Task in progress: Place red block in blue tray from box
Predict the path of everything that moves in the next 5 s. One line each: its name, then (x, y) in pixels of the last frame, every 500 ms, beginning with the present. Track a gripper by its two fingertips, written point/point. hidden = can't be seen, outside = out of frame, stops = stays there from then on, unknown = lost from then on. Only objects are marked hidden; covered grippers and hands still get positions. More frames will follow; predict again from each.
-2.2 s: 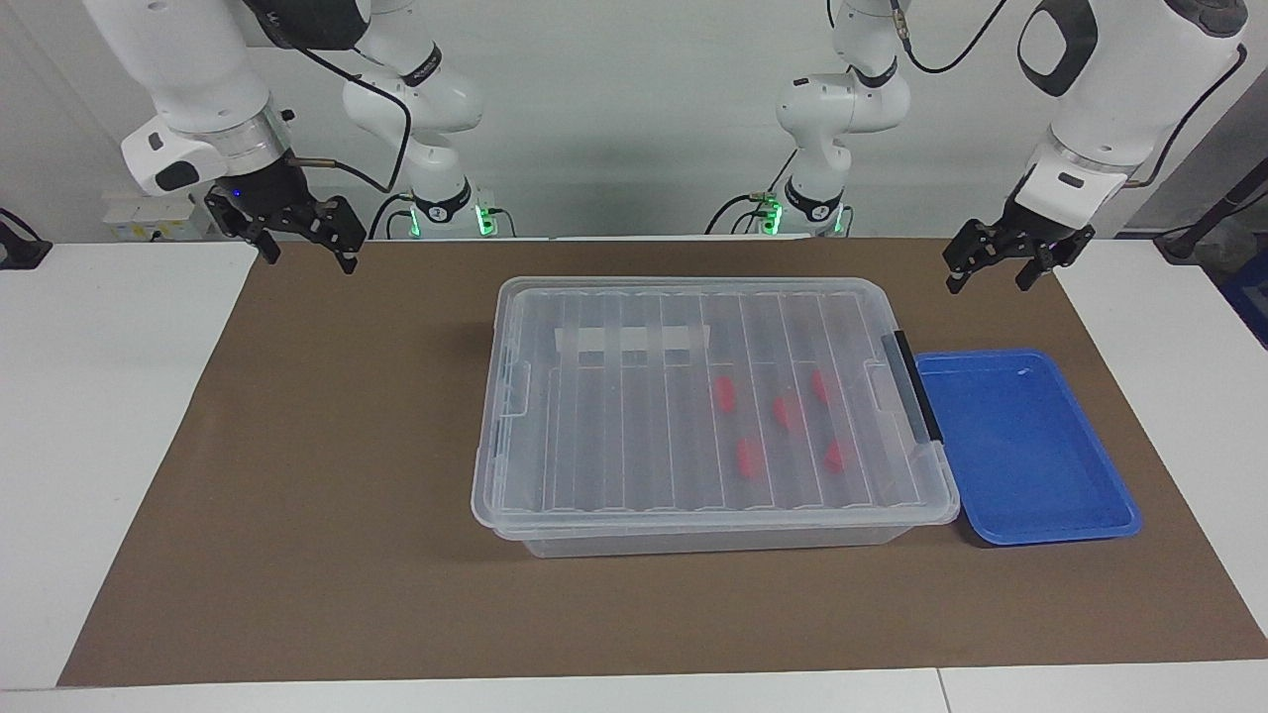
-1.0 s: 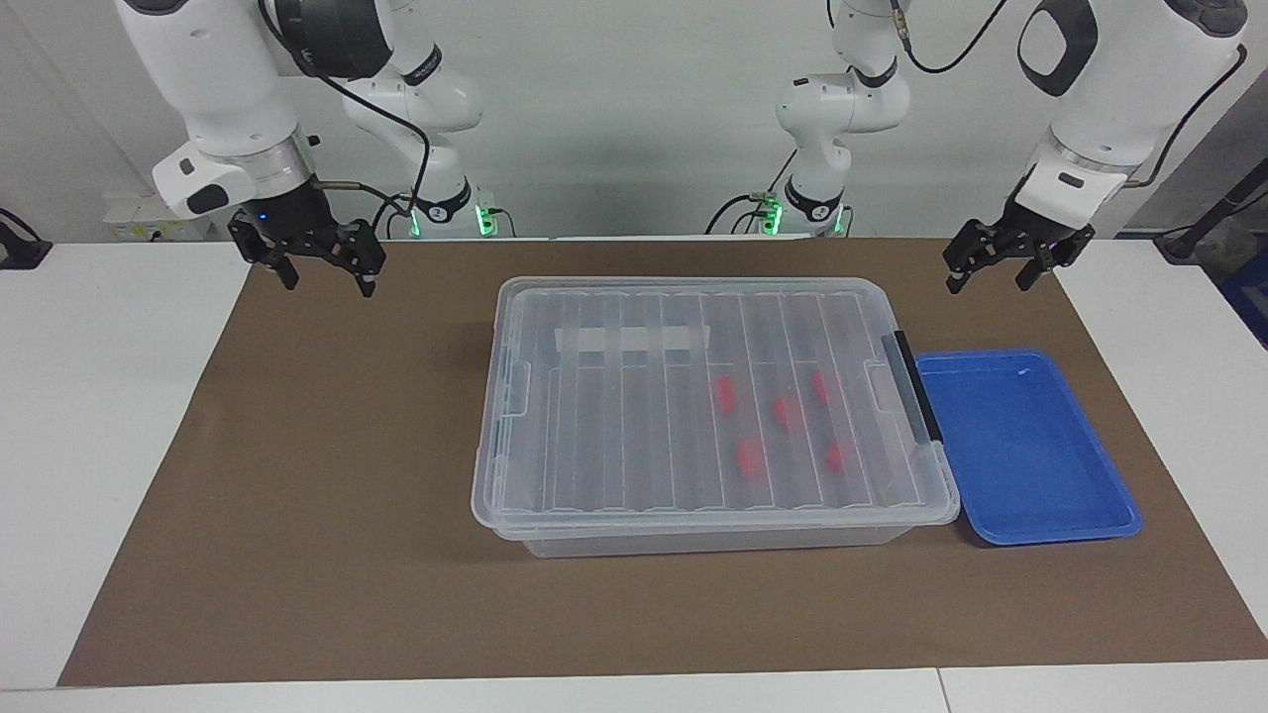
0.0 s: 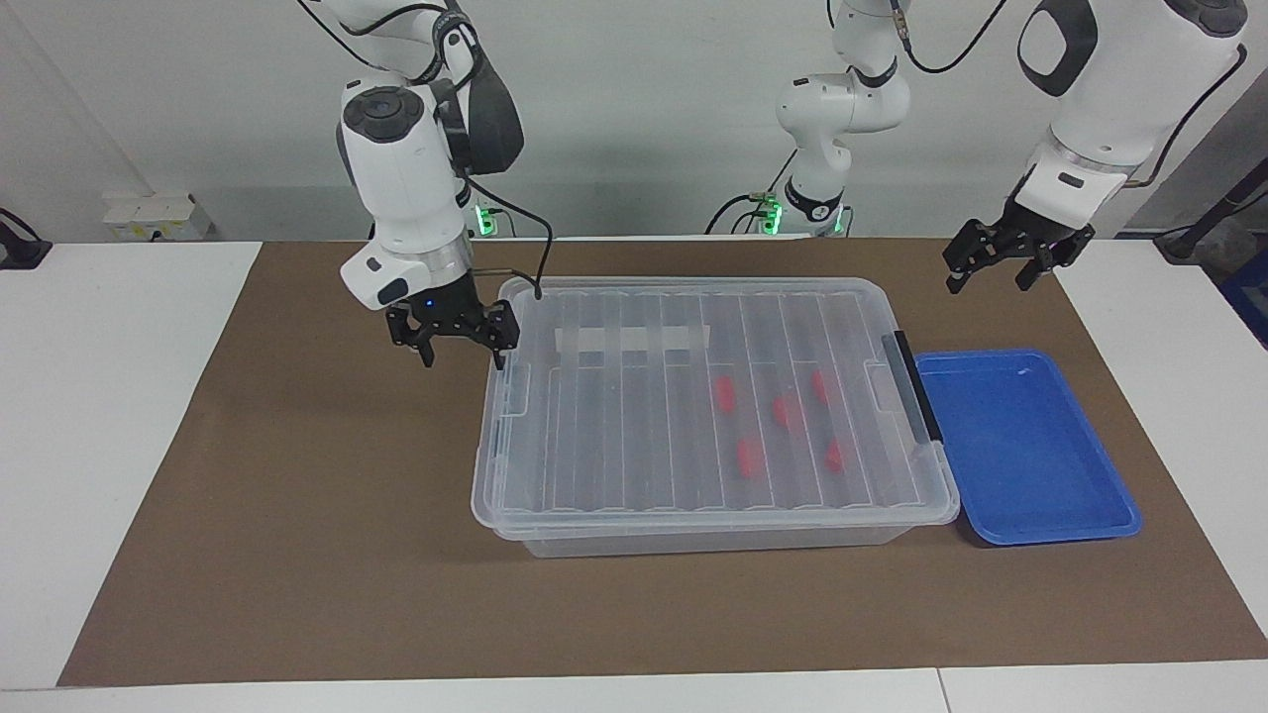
clear plastic lid: (701, 398) (701, 398) (691, 398) (649, 399) (601, 400) (578, 400) (553, 400) (543, 400) stops
robot's left gripper: (957, 288)/(1021, 284) (957, 288)/(1021, 284) (957, 288)/(1021, 284) (957, 288)/(1021, 284) (957, 288)/(1021, 284) (957, 288)/(1021, 284) (957, 288)/(1021, 284) (954, 287)/(1017, 282) (915, 312)/(969, 295) (840, 392)/(890, 369) (798, 439)/(842, 414)
robot's right gripper: (433, 363)/(498, 365) (457, 377)/(517, 381) (440, 380)/(499, 384) (383, 386)/(447, 385) (330, 393)/(396, 382) (316, 395)/(382, 382) (293, 397)/(360, 380) (286, 397)/(353, 380) (281, 391)/(350, 375) (309, 336)/(379, 336) (286, 291)/(360, 298)

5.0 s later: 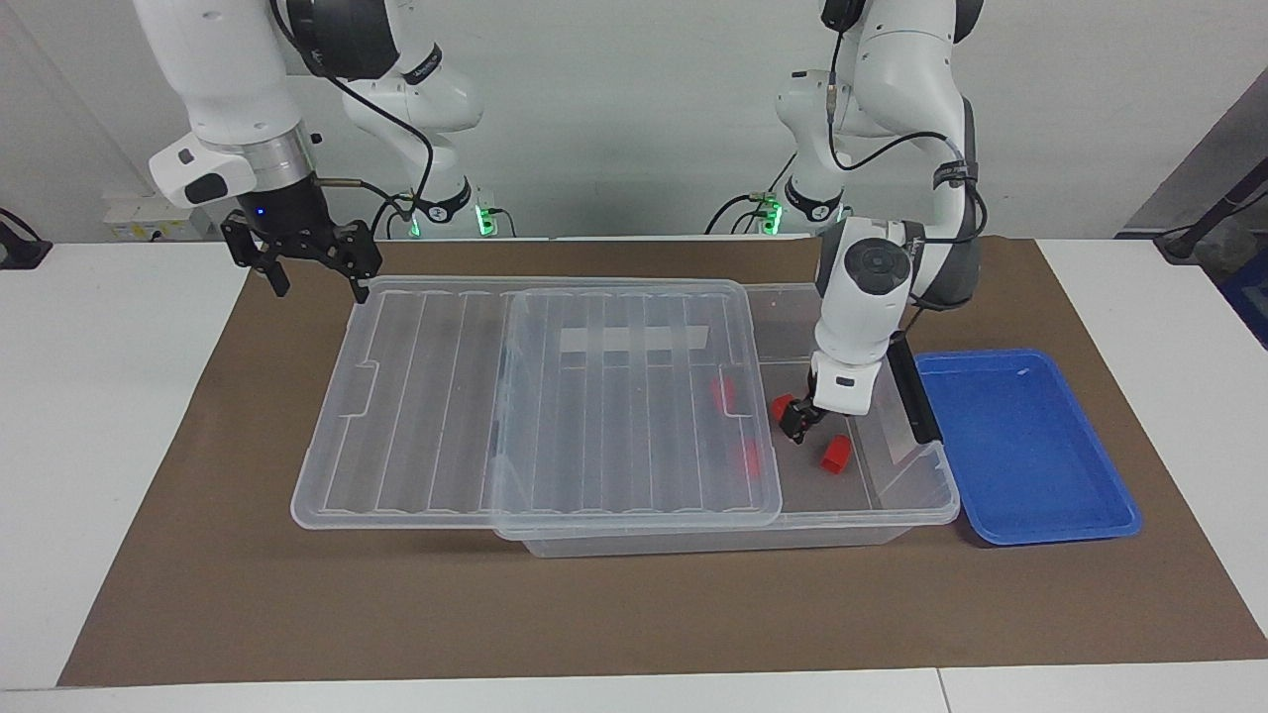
red block: (785, 412) (789, 416) (790, 416) (808, 410) (858, 376) (971, 355) (1027, 382) (1000, 413) (988, 426) stops
robot's left gripper: (798, 439)/(841, 414) (773, 424)/(816, 401) (772, 420)/(810, 403) (786, 418)/(801, 410) (837, 376)/(855, 367) (943, 346)/(964, 339) (1022, 379)/(1043, 376) (979, 414)/(1000, 413) (974, 422)/(994, 422) stops
robot's right gripper: (286, 290)/(360, 297) (279, 278)/(352, 286) (282, 277)/(354, 286) (282, 277)/(354, 286) (282, 277)/(354, 286) (281, 277)/(354, 286) (280, 279)/(352, 288) (292, 327)/(316, 330) (285, 364)/(286, 364) (302, 406)/(303, 406) (317, 407)/(318, 408)

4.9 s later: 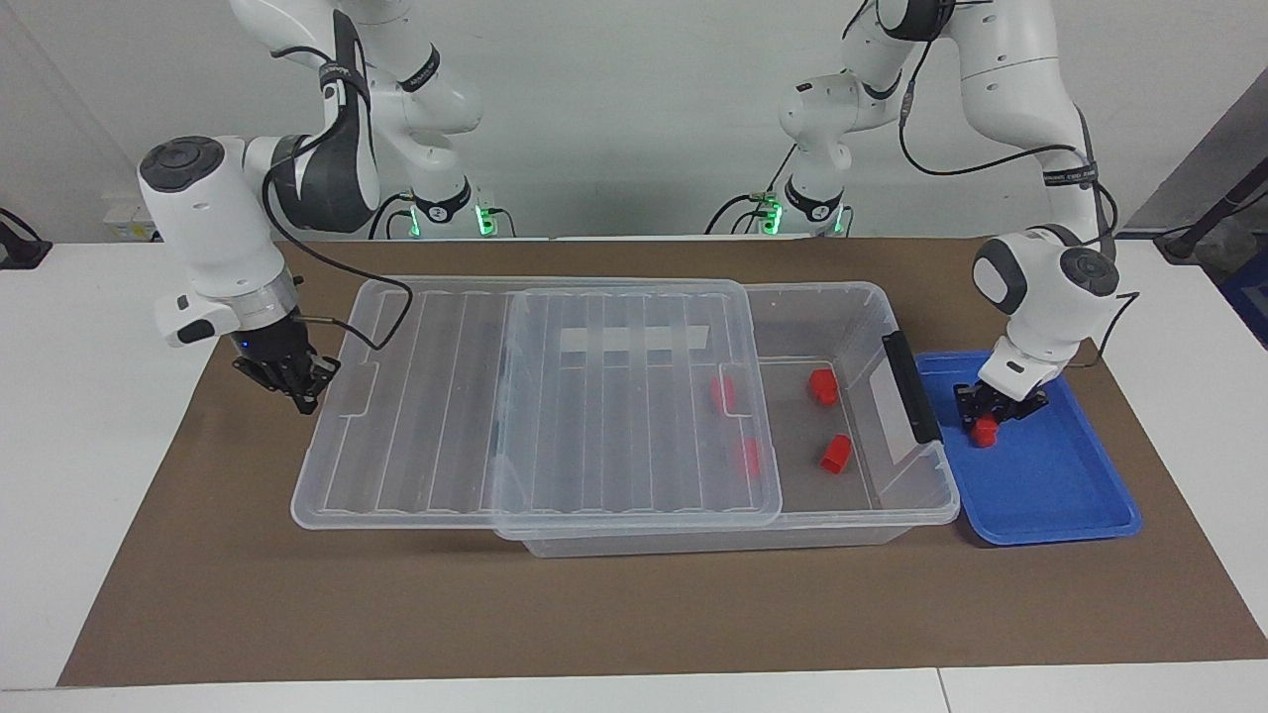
clear plastic lid: (543, 400) (568, 400) (614, 400) (654, 400) (685, 398) (700, 398) stops
robot's left gripper: (969, 428)/(989, 429) (969, 430)/(990, 430) (956, 428)/(1001, 429) (981, 387)/(1038, 389) (1031, 298)/(1096, 295) (1001, 276)/(1065, 274) (943, 256)/(1008, 253) (947, 256)/(1011, 252) (947, 256)/(1010, 252) (935, 254)/(999, 252) (919, 253)/(983, 252)
robot's right gripper: (309, 408)/(310, 408) (347, 403)/(348, 403) (395, 399)/(396, 399) (437, 393)/(438, 393) (466, 386)/(467, 386) (482, 382)/(482, 382) (486, 381)/(487, 381) (470, 375)/(471, 375) (395, 348)/(405, 348) (305, 289)/(369, 296) (281, 261)/(354, 271)

